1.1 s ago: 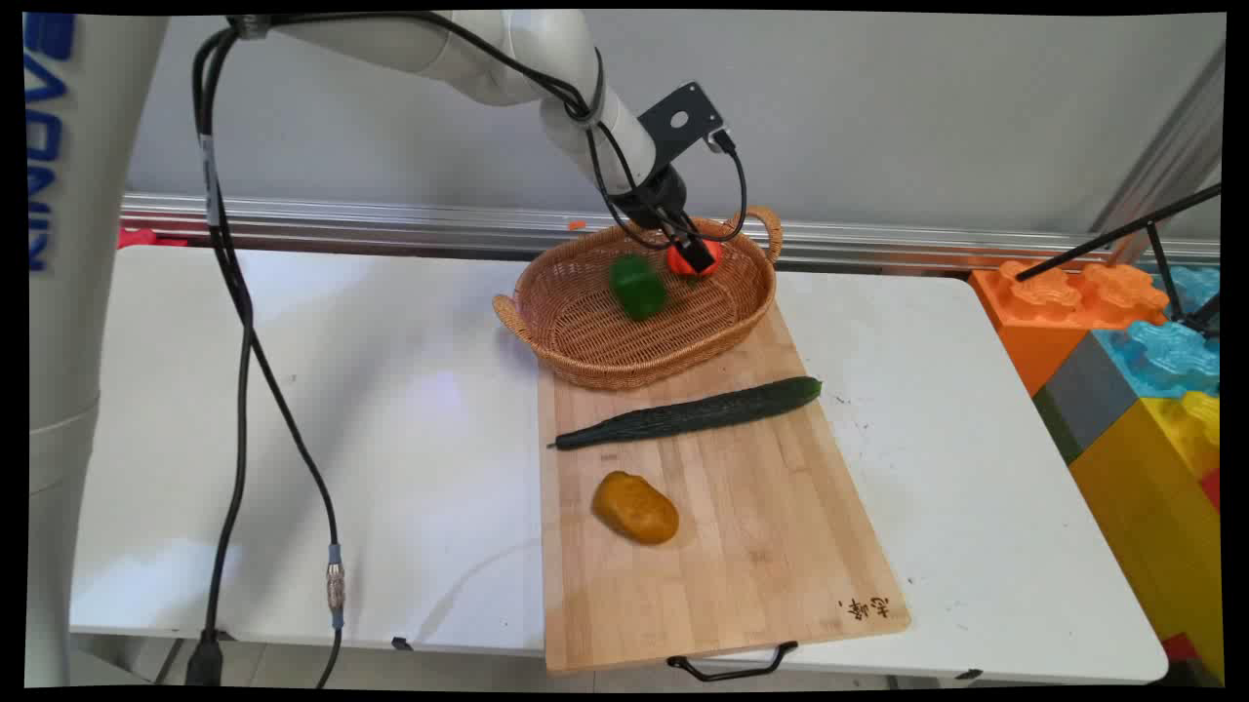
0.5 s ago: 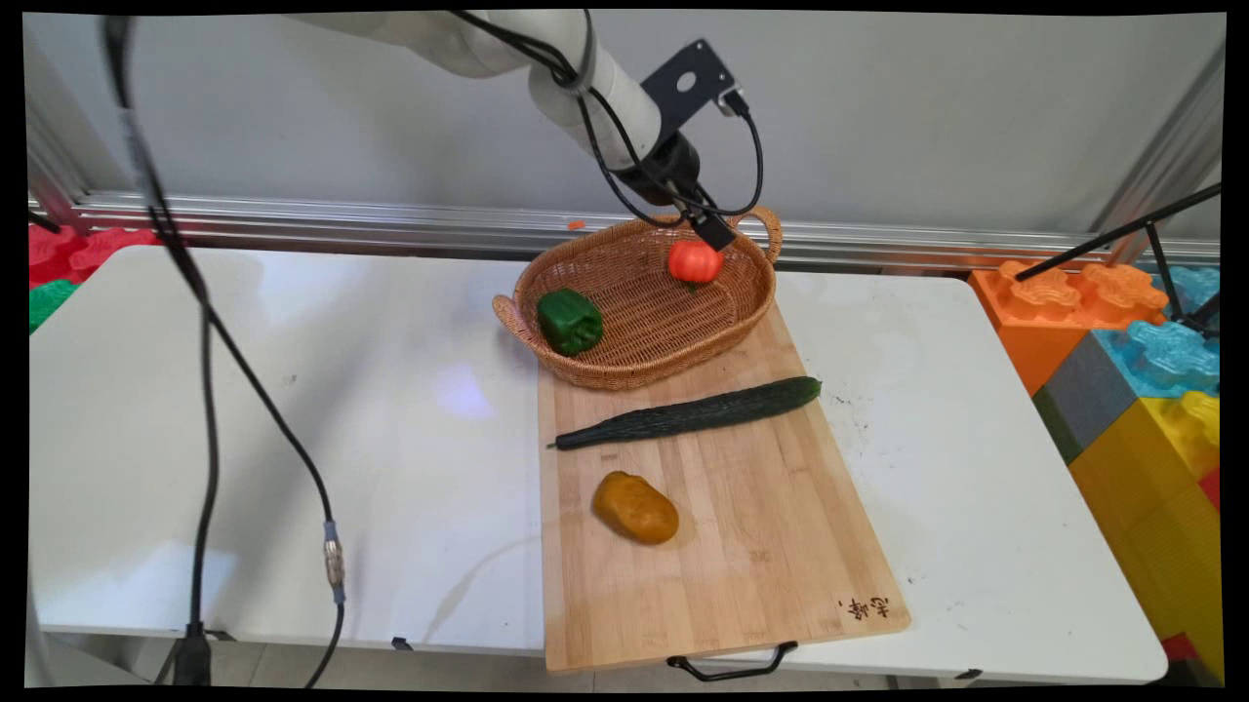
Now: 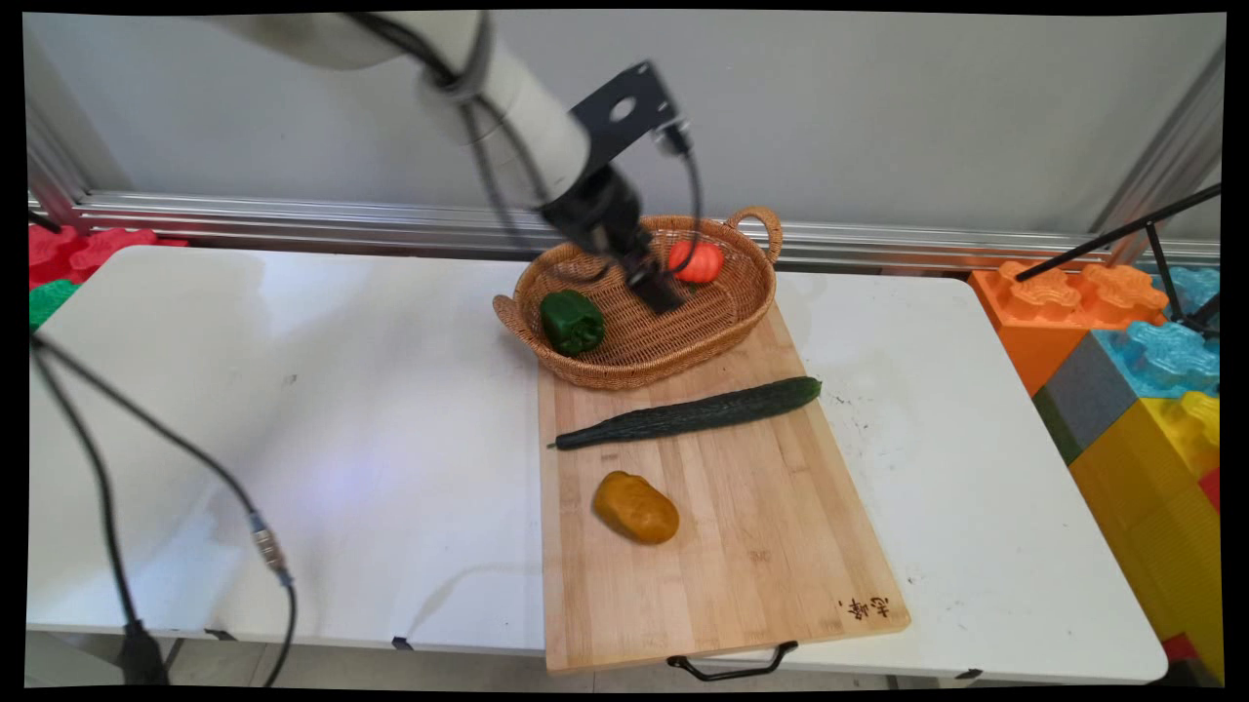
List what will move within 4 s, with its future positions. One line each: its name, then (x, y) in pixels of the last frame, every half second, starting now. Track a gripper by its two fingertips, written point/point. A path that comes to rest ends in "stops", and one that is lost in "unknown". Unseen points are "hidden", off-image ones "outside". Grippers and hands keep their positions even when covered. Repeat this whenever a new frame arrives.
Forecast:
yellow-brown potato: (636, 507) (636, 507) (636, 507) (638, 505) (644, 495) (648, 465) (636, 381) (625, 297) (617, 236)
black robot gripper: (671, 308)/(660, 265) (618, 413)/(616, 340) (606, 493)/(614, 406) (635, 530)/(642, 450) (652, 530)/(659, 467) (658, 499)/(659, 440) (652, 410)/(649, 360) (646, 321)/(638, 279) (642, 255)/(630, 220)

